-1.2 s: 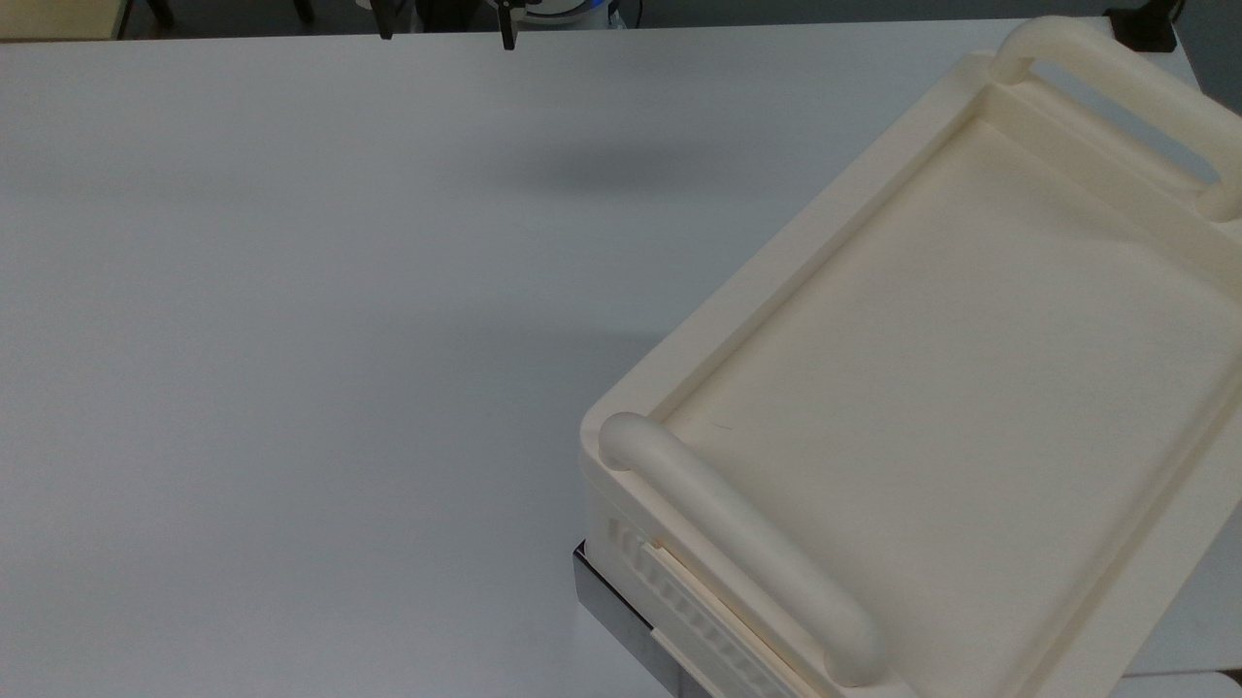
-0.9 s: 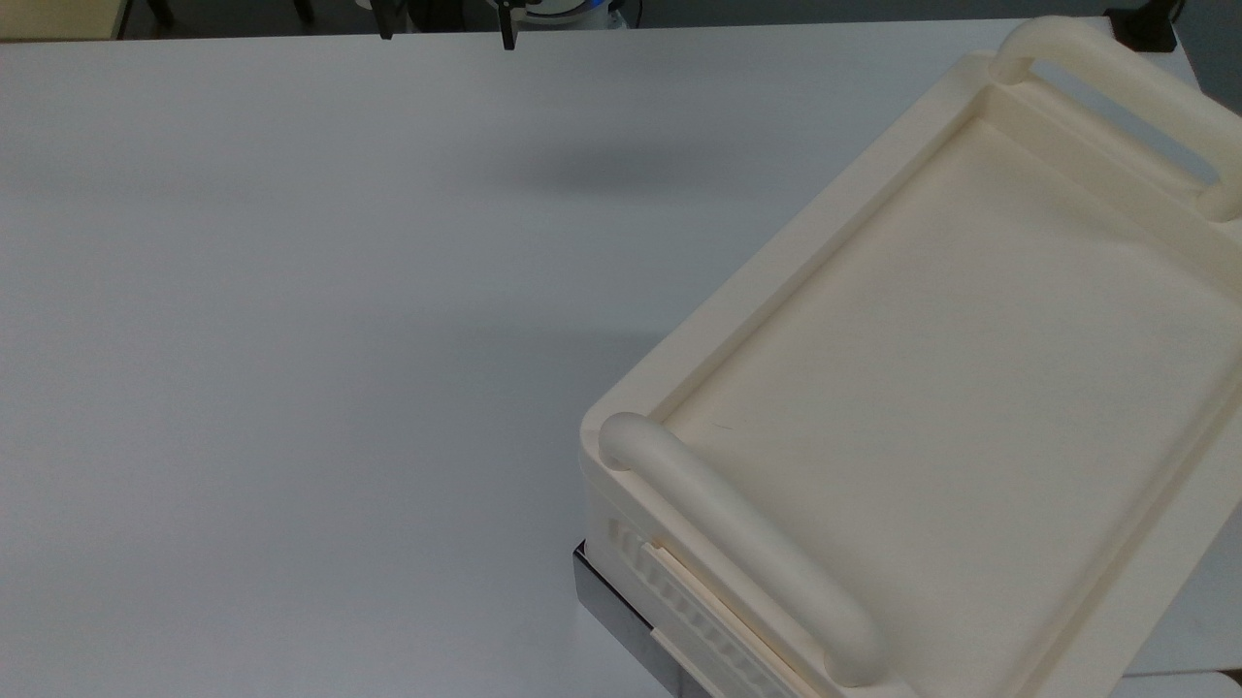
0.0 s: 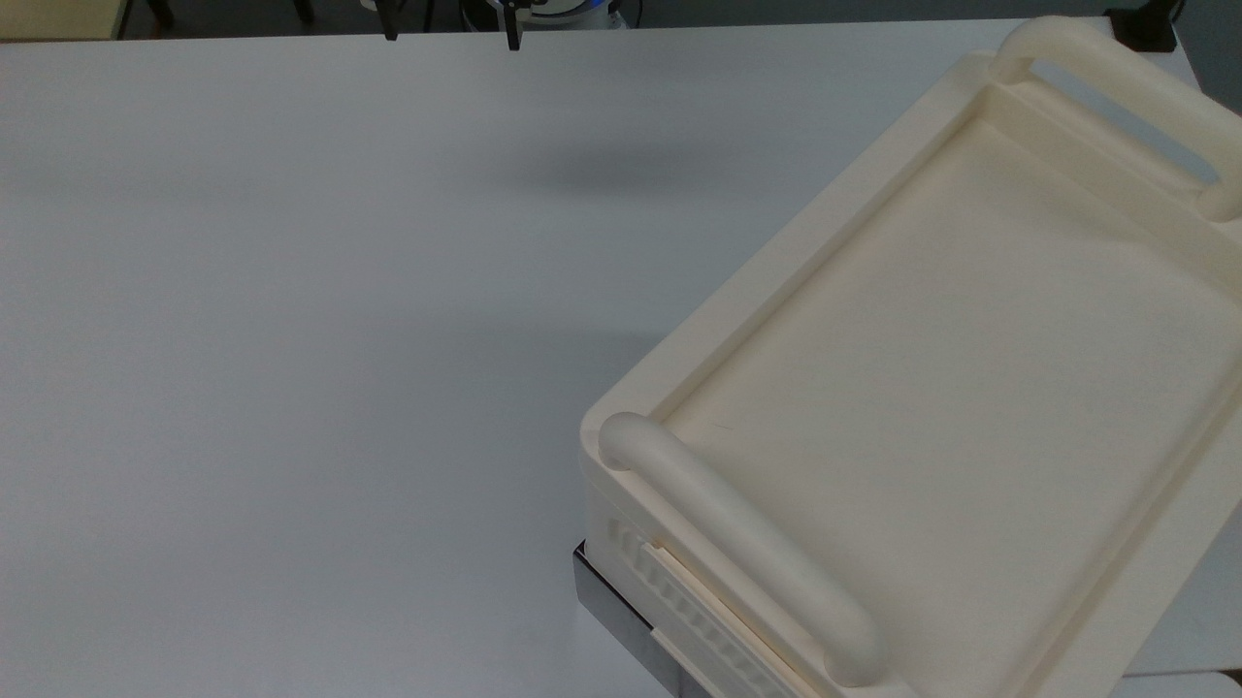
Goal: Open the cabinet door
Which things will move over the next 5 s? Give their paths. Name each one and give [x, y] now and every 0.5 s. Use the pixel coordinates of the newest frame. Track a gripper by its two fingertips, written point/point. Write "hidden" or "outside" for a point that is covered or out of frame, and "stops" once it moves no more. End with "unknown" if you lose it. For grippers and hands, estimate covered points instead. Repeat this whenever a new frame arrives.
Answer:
gripper: [401, 38]/[512, 48] [401, 38]/[512, 48] [401, 48]/[514, 49] [412, 53]/[527, 32] [576, 60]/[664, 31] [744, 150]/[808, 120] [807, 167]/[868, 136] [831, 199]/[888, 171] [859, 192]/[876, 183] [833, 178]/[850, 170] [730, 147]/[743, 142]

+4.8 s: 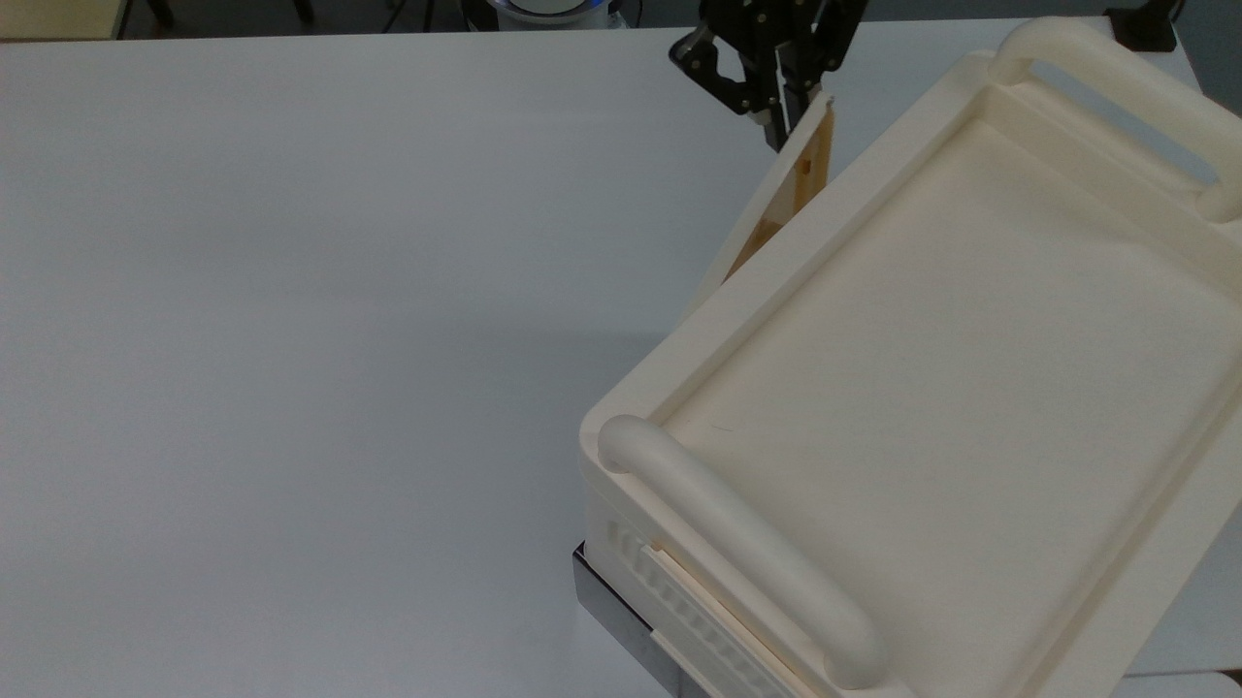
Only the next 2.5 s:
cream cabinet door with copper handle: [753, 248] [641, 266] [517, 305] [451, 350] [426, 375] [425, 376]
gripper: [782, 152]/[799, 145] [622, 153]/[629, 151] [327, 175]/[417, 167] [146, 94]/[261, 100] [271, 11]/[388, 13] outside

